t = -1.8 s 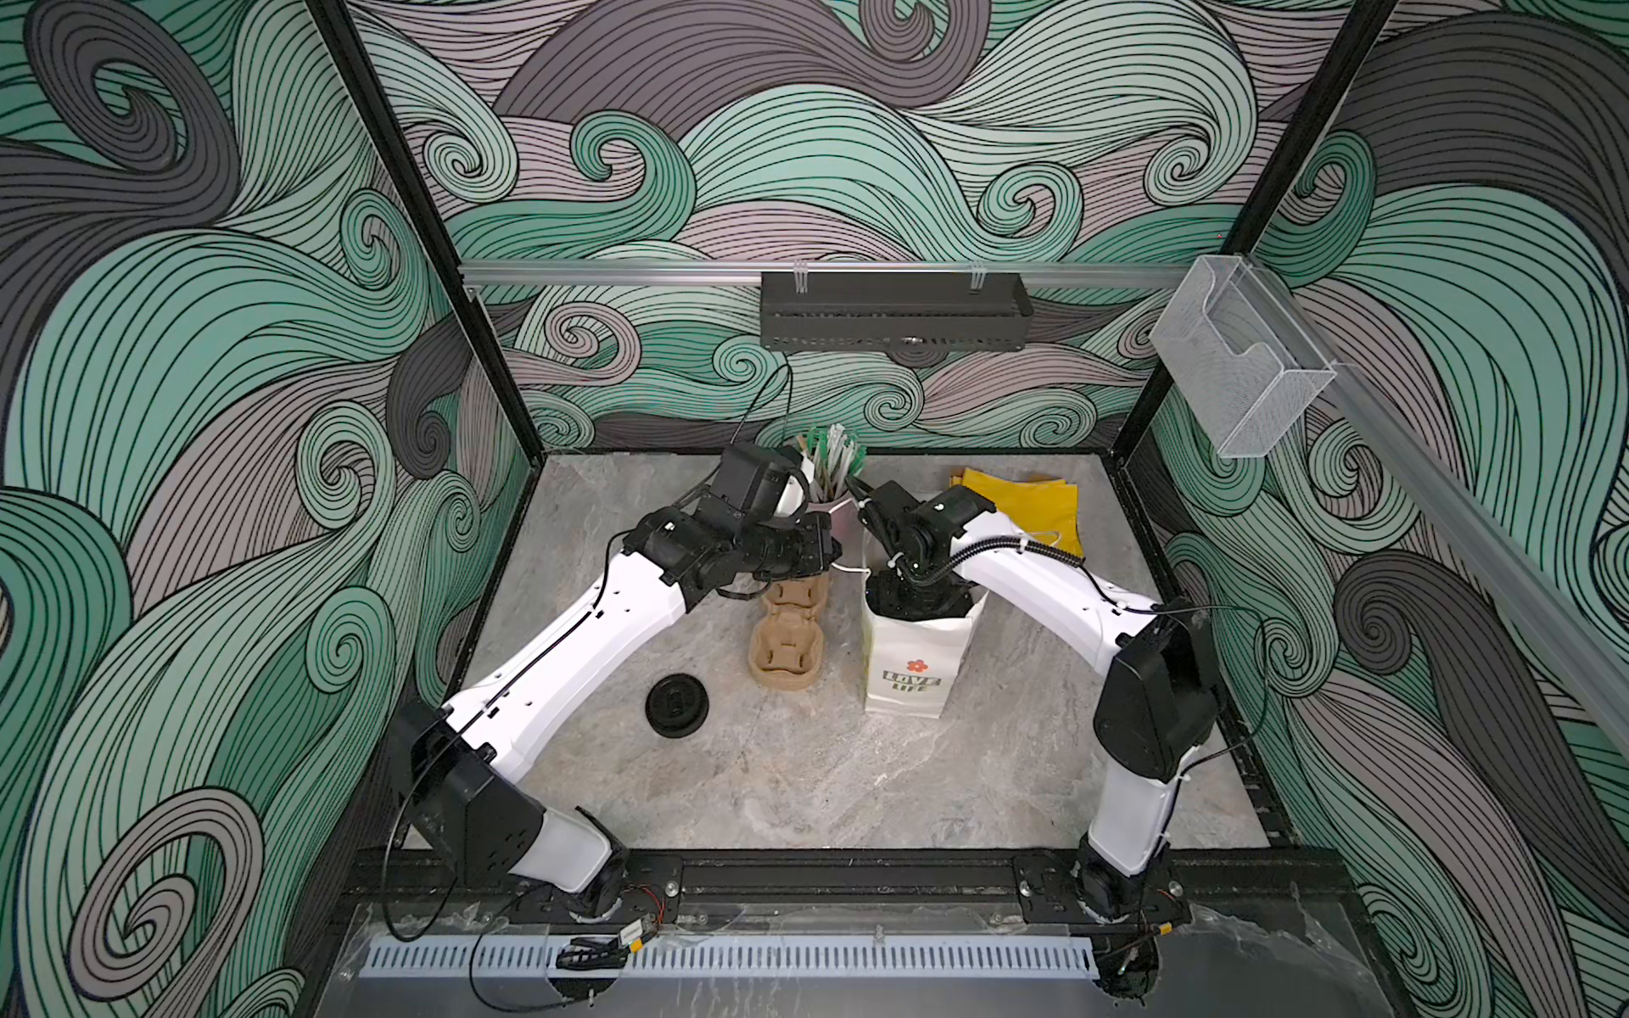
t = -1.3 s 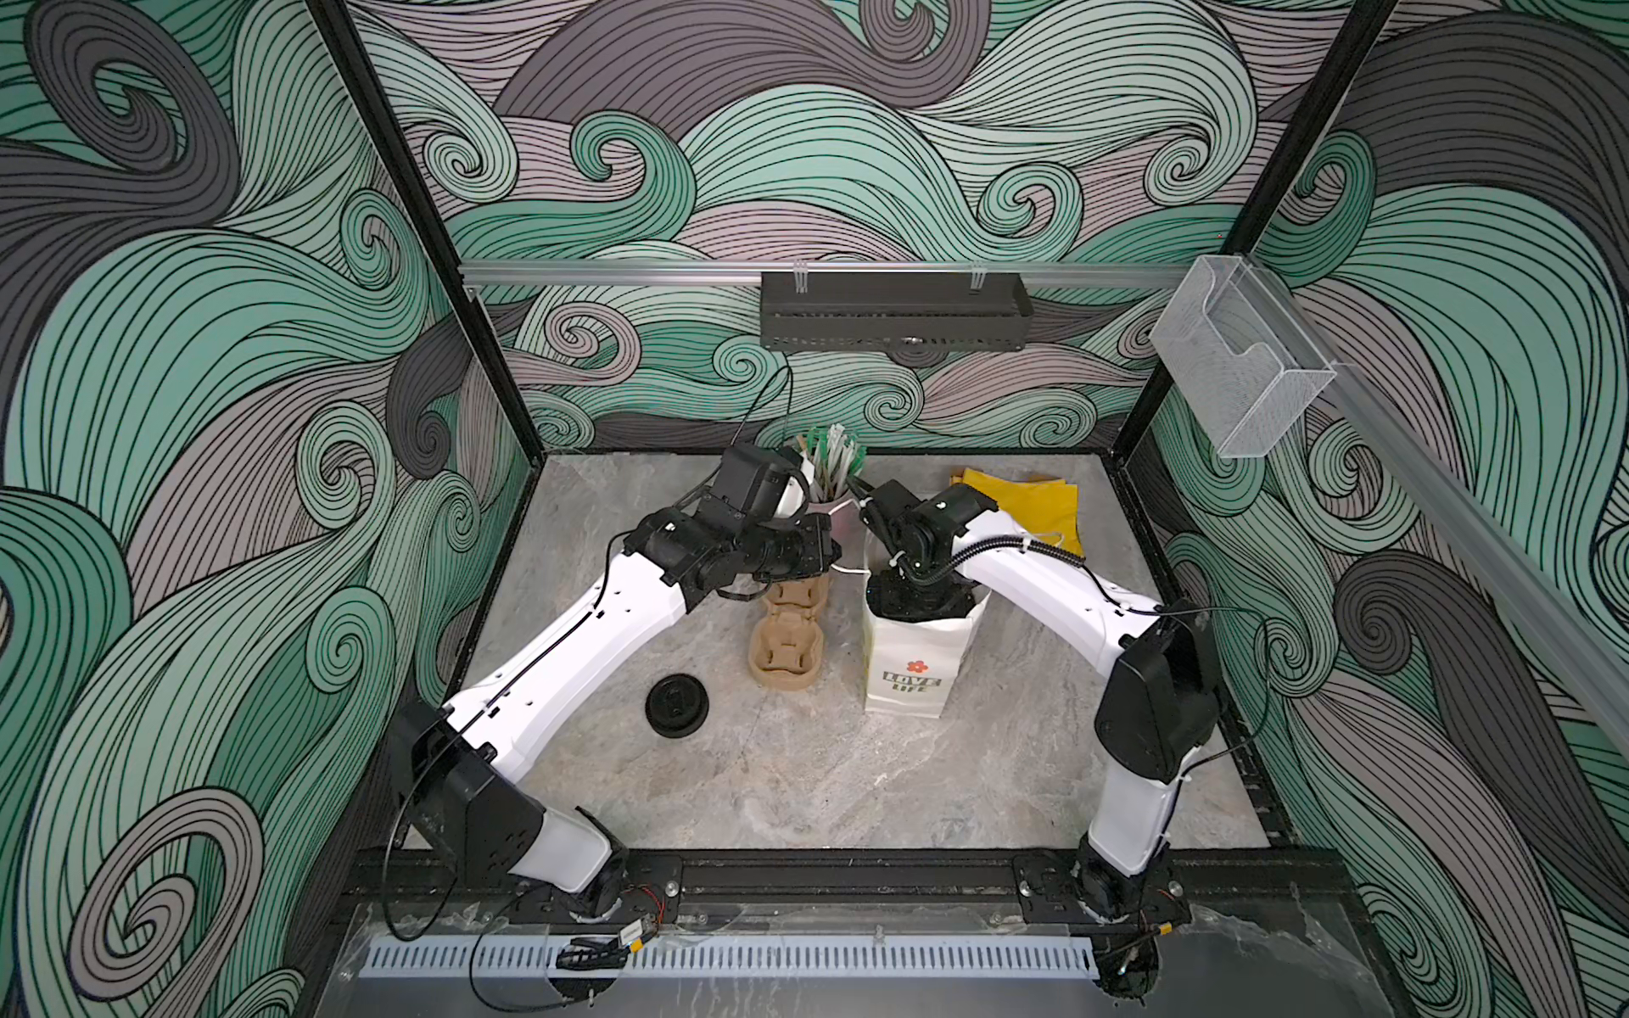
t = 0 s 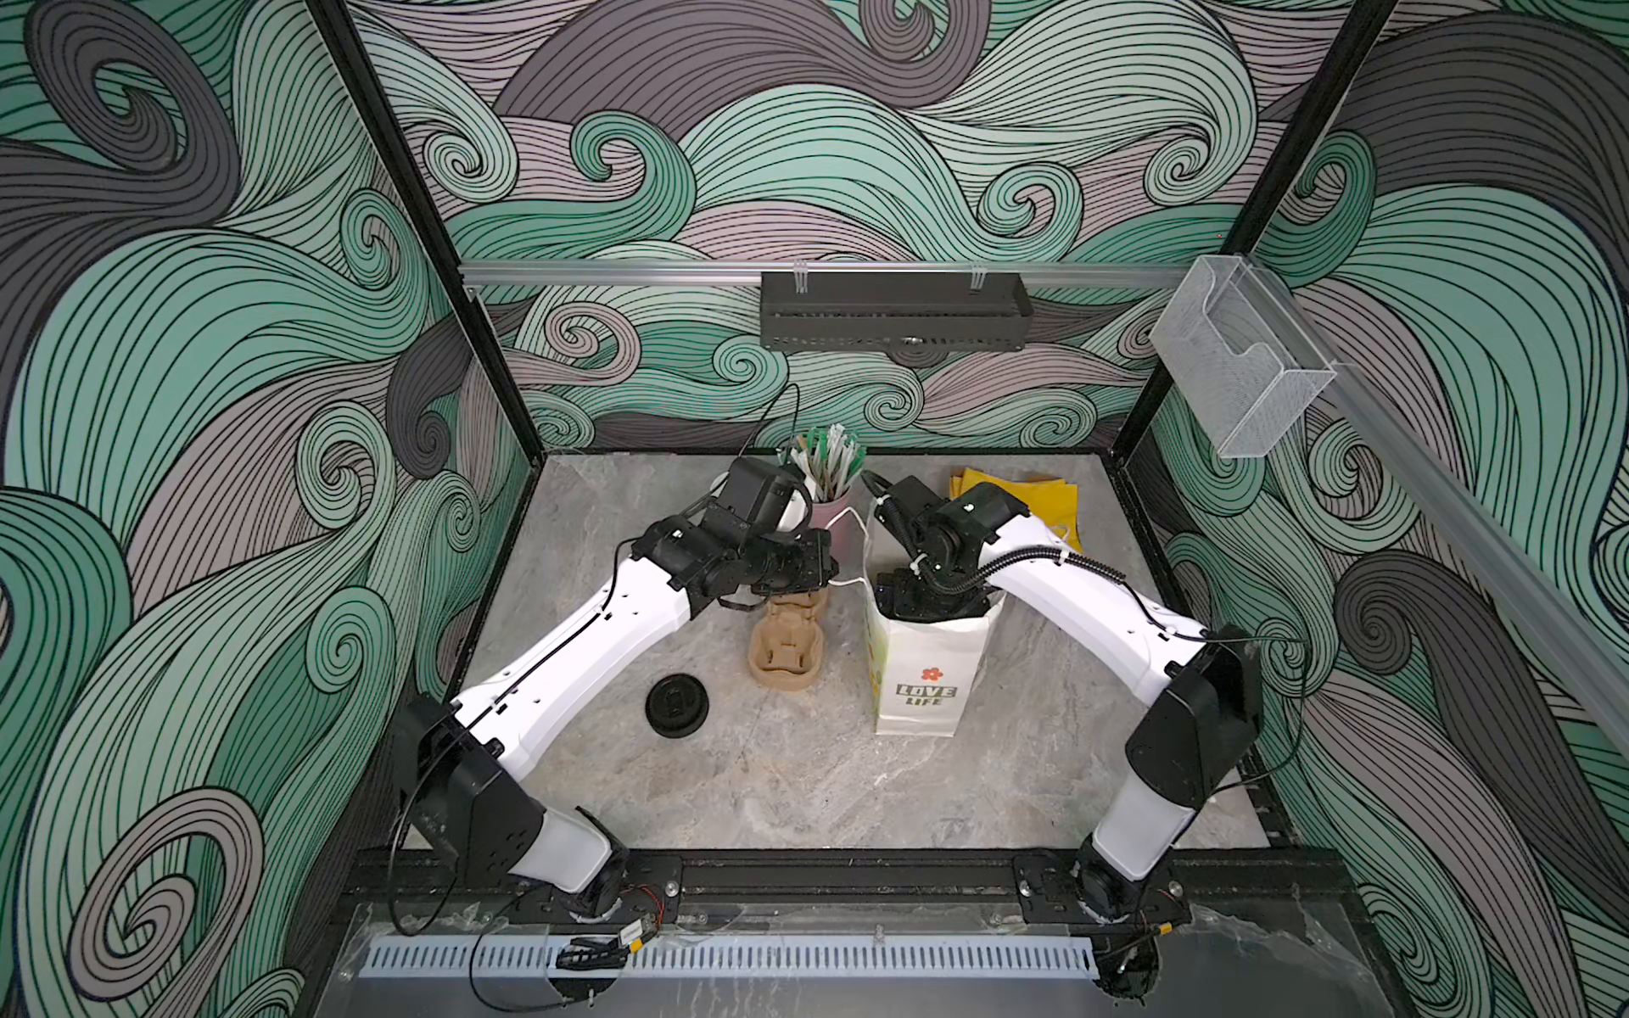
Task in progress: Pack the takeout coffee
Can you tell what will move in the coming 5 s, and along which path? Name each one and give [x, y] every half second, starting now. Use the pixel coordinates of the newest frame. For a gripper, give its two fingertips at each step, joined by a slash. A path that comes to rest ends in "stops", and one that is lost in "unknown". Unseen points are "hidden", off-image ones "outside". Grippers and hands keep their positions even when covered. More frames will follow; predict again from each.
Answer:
left gripper: [832, 578]/[832, 585] [832, 581]/[832, 589] [832, 583]/[832, 590] [843, 583]/[843, 593] [878, 563]/[878, 584] [822, 513]/[821, 538] [768, 464]/[764, 491] [817, 453]/[800, 471] [823, 461]/[808, 474] [828, 468]/[816, 476] [832, 471]/[822, 476]
right gripper: [891, 626]/[967, 626] [892, 624]/[967, 626] [892, 618]/[963, 624] [893, 585]/[942, 601] [944, 549]/[970, 594] [991, 542]/[1007, 585] [1030, 535]/[1038, 573] [1028, 506]/[1033, 539] stops

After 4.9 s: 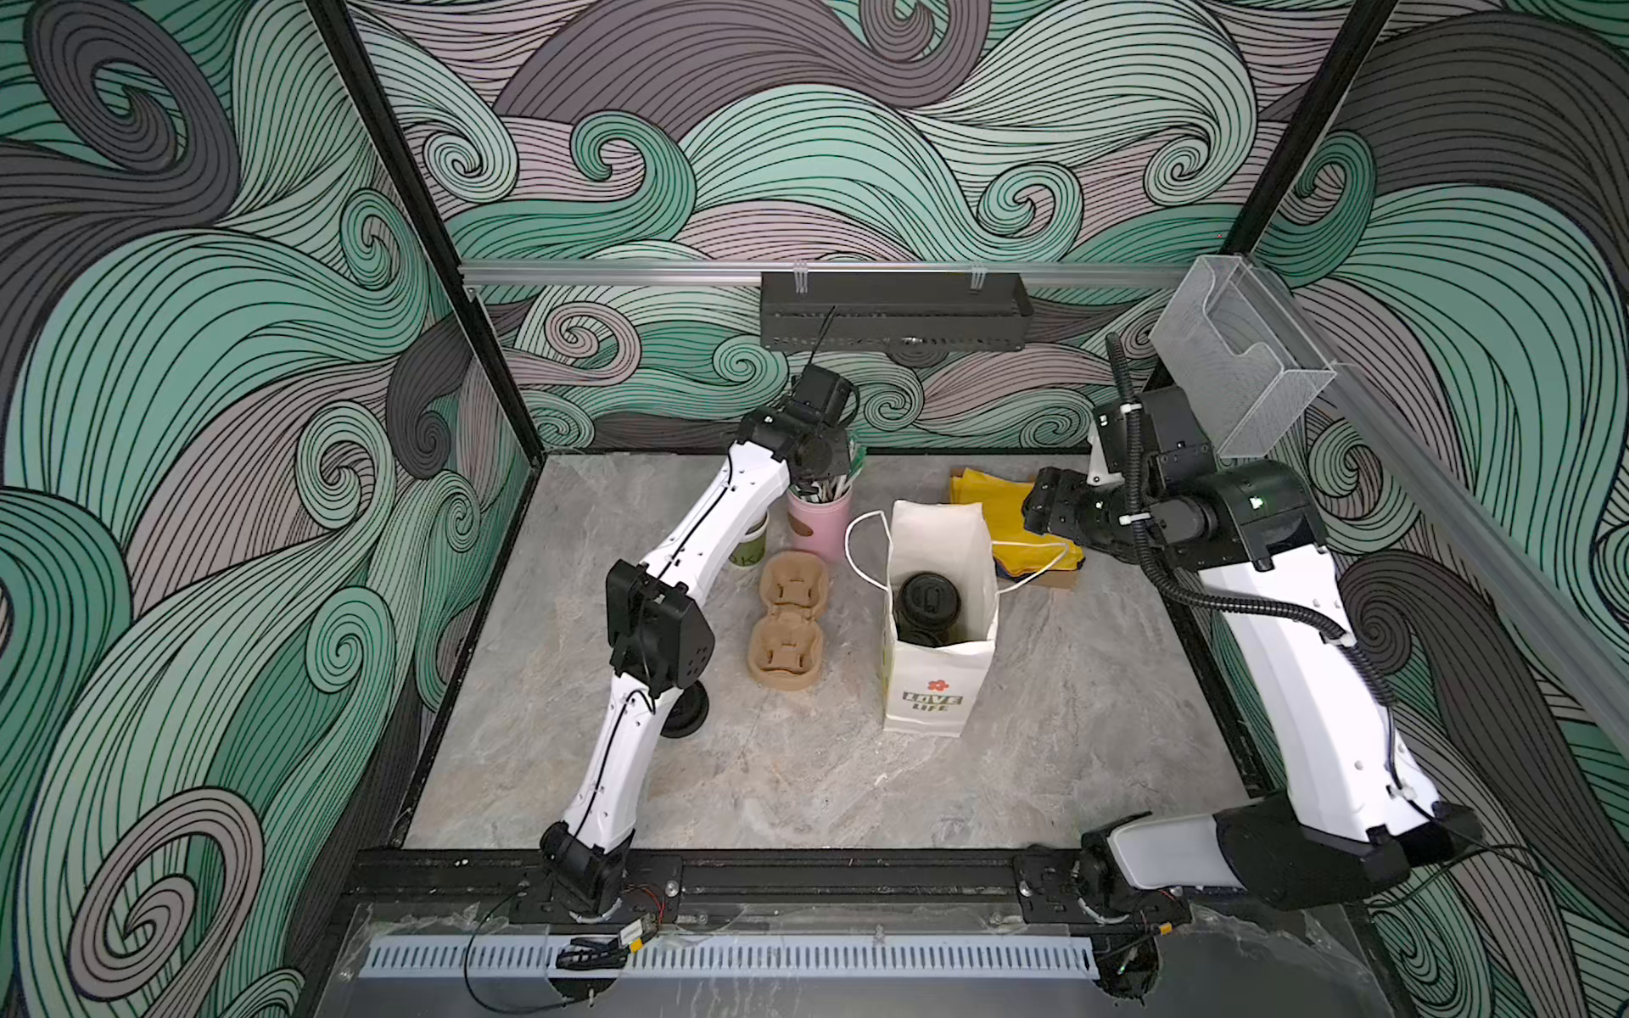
wooden stirrer: [830, 491] [825, 480] [815, 461] [821, 426] [862, 416] [888, 435] [893, 442] [895, 445] [932, 476] [931, 498] [922, 583]
left gripper: [832, 473]/[822, 478] [827, 453]/[819, 457] [816, 434]/[809, 437] [810, 411]/[805, 416] [839, 405]/[837, 413] [865, 421]/[862, 429] [870, 426]/[866, 441] [875, 427]/[868, 455] [846, 421]/[841, 463] [796, 384]/[794, 430] [795, 418]/[793, 460]
right gripper: [1026, 499]/[1031, 529] [1039, 504]/[1044, 538] [1032, 493]/[1045, 530] [973, 461]/[1000, 500] [902, 436]/[926, 476] [869, 436]/[885, 469] [863, 436]/[874, 461] [867, 433]/[871, 448] [904, 439]/[910, 449] [923, 456]/[934, 462] [918, 549]/[931, 553]

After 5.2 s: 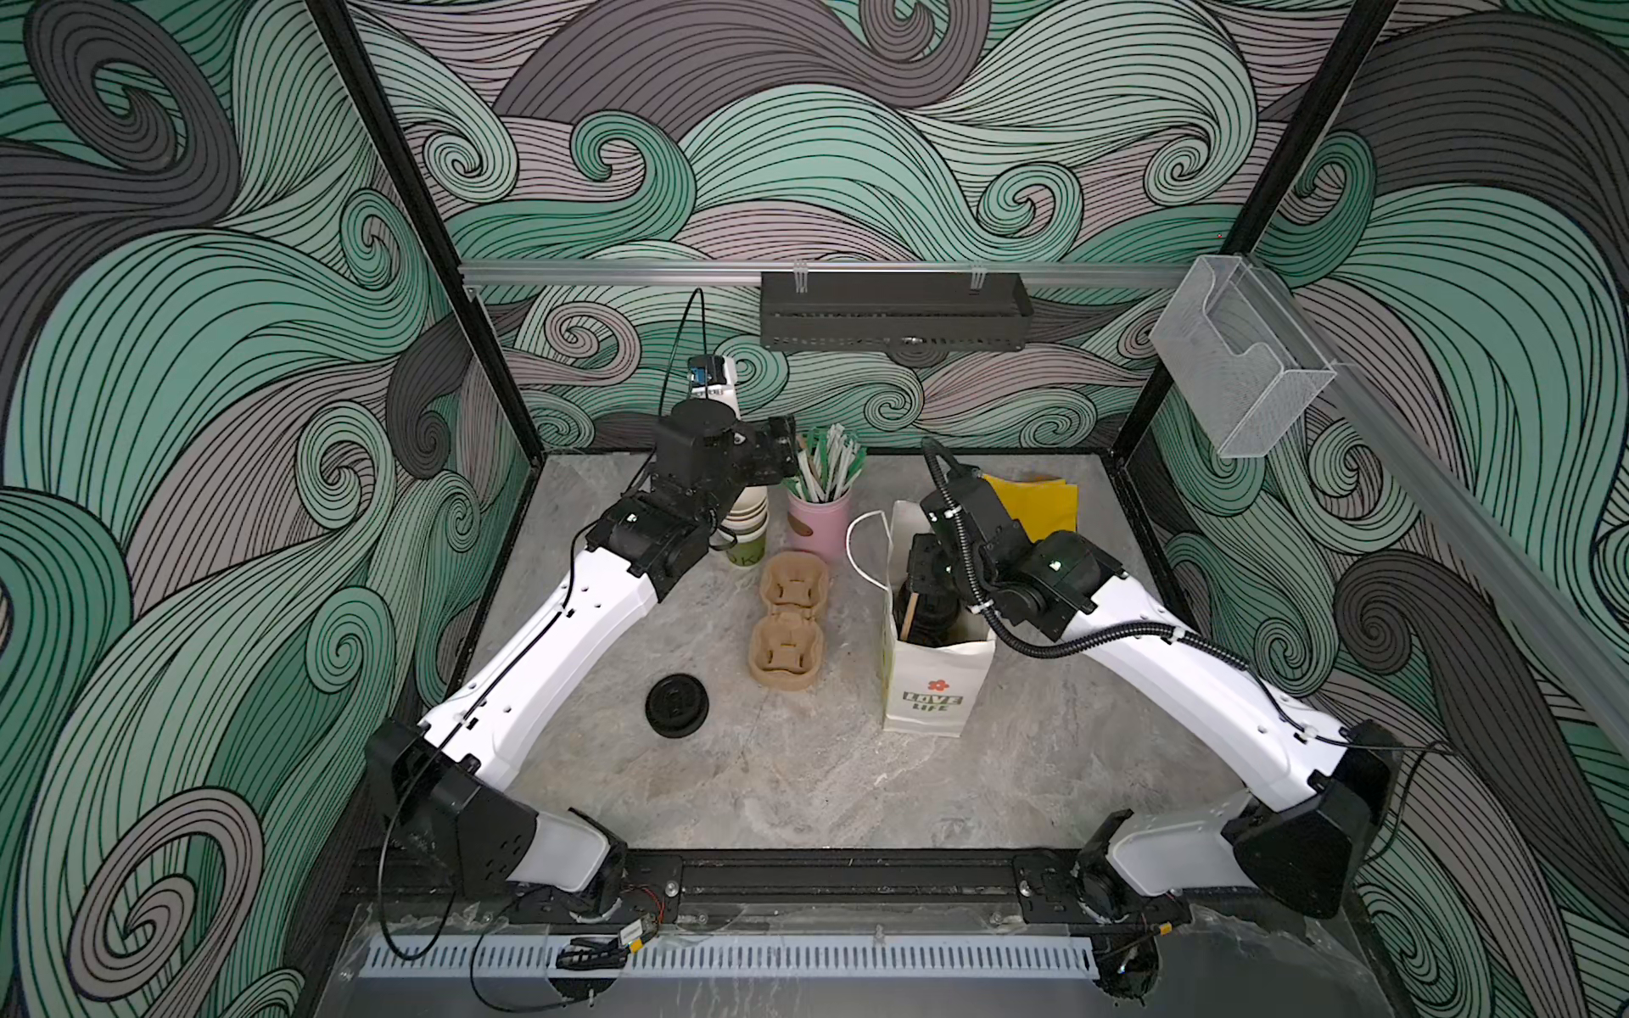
white wrapped straw: [809, 489] [809, 489] [809, 489] [809, 489] [809, 489] [809, 487] [808, 479] [800, 463] [800, 447] stops
left gripper: [797, 422]/[794, 463] [789, 420]/[776, 453] [808, 431]/[787, 457] [816, 441]/[793, 462] [811, 457]/[794, 467] [803, 461]/[796, 466] [796, 445]/[788, 450] [784, 424]/[776, 430] [781, 414]/[775, 421] [790, 418]/[785, 426] [799, 424]/[794, 432]
right gripper: [914, 570]/[926, 575] [926, 504]/[939, 540] [952, 483]/[965, 516] [955, 478]/[968, 512] [954, 478]/[967, 512] [955, 478]/[968, 512] [963, 477]/[977, 512] [944, 462]/[970, 501] [847, 457]/[879, 497] [788, 456]/[818, 495] [796, 464]/[818, 498]

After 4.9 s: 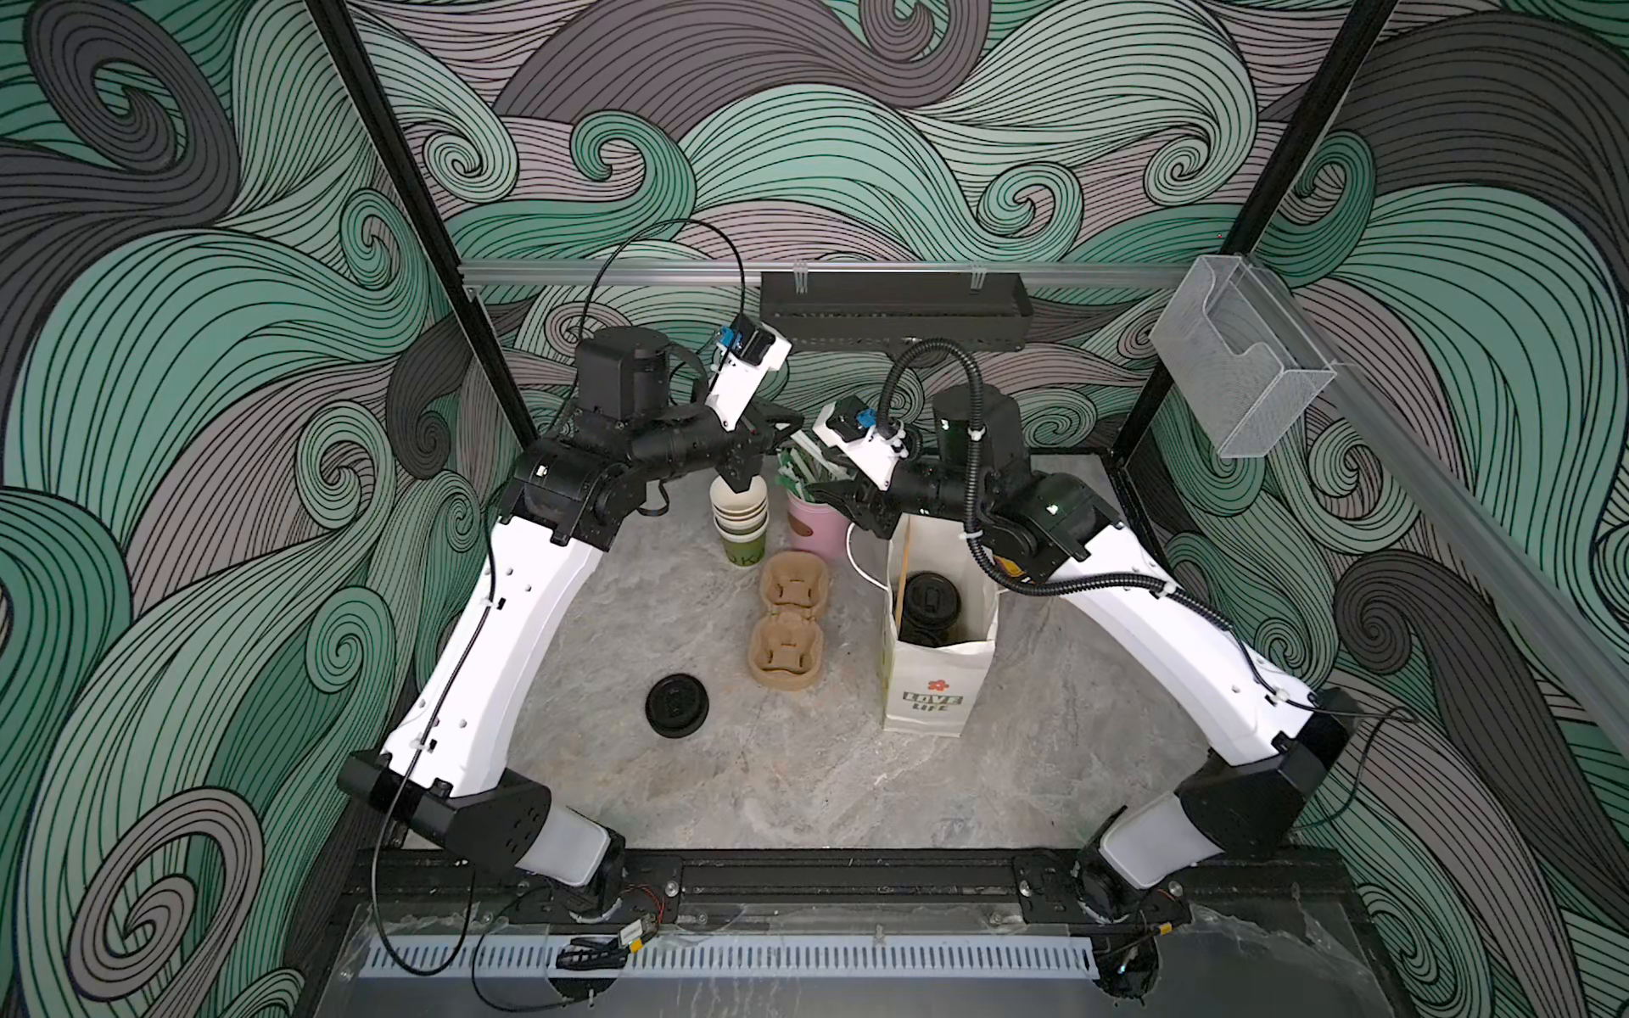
white wrapped straw: [809, 445] [809, 457] [809, 467] [812, 472] [819, 476] [846, 473] [930, 476] [941, 495] [911, 433] [931, 535] [929, 589]
left gripper: [799, 422]/[794, 430] [799, 434]/[794, 441] [800, 441]/[794, 450] [803, 435]/[795, 448] [808, 430]/[801, 448] [805, 413]/[795, 447] [800, 423]/[783, 464] [829, 493]/[819, 527] stops
right gripper: [797, 466]/[820, 501] [794, 456]/[808, 479] [792, 448]/[799, 461] [793, 450]/[801, 461] [800, 450]/[807, 460] [833, 441]/[840, 451] [926, 441]/[939, 448] [940, 476]/[952, 482] [913, 407]/[924, 415] [930, 504]/[942, 507] [931, 538]/[949, 555]

